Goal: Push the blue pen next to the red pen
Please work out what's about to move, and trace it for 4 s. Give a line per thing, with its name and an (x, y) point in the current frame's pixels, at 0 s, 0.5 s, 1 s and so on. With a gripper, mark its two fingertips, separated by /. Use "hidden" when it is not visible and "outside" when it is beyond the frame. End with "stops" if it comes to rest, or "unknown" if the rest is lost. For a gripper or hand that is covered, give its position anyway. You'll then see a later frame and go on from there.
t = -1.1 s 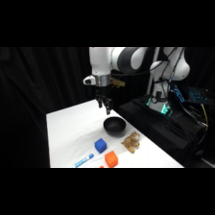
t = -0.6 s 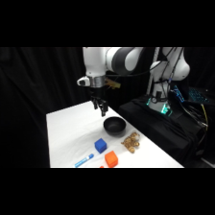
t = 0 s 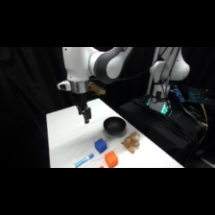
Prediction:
blue pen: (84, 161) (84, 161) (84, 161) (84, 161) (84, 161) (86, 163) (88, 165) hidden hidden
black robot gripper: (80, 115)/(87, 123) (76, 128)/(80, 135) (77, 142)/(78, 143) (77, 148)/(77, 149) (78, 153)/(79, 154) (83, 160)/(83, 161) (87, 166)/(87, 167) outside outside

